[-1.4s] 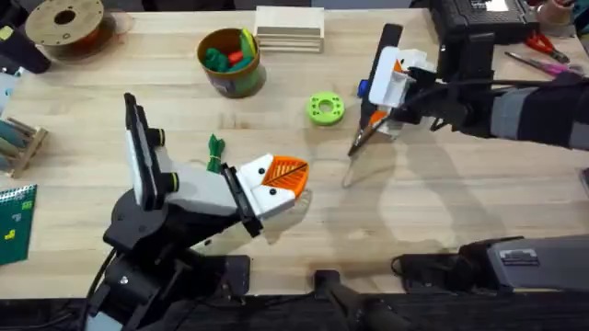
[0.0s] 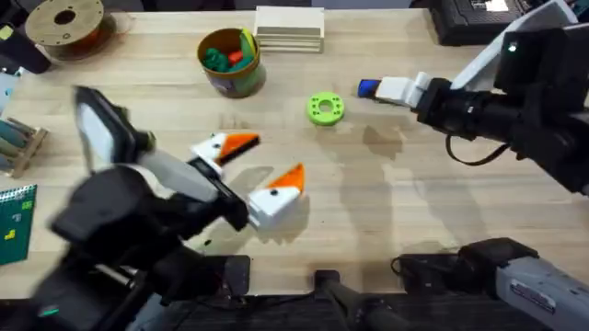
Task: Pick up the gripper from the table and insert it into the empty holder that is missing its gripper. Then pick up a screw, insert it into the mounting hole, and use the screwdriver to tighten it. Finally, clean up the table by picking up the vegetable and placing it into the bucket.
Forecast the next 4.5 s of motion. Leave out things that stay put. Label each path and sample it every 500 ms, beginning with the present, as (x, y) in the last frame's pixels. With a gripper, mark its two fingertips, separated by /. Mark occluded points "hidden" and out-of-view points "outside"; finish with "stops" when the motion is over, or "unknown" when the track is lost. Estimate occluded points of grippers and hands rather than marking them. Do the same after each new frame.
green toy vegetable: hidden hidden hidden (214, 158) (214, 160) (214, 162) (211, 140) (211, 67) (223, 43) (225, 50)
left gripper: (259, 139)/(302, 164) (232, 143)/(278, 159) (205, 148)/(255, 154) (185, 153)/(234, 152) (195, 157)/(228, 157) (204, 162)/(222, 163) (206, 139)/(214, 141) (206, 62)/(215, 64) (210, 34)/(234, 33) (200, 39)/(248, 35)

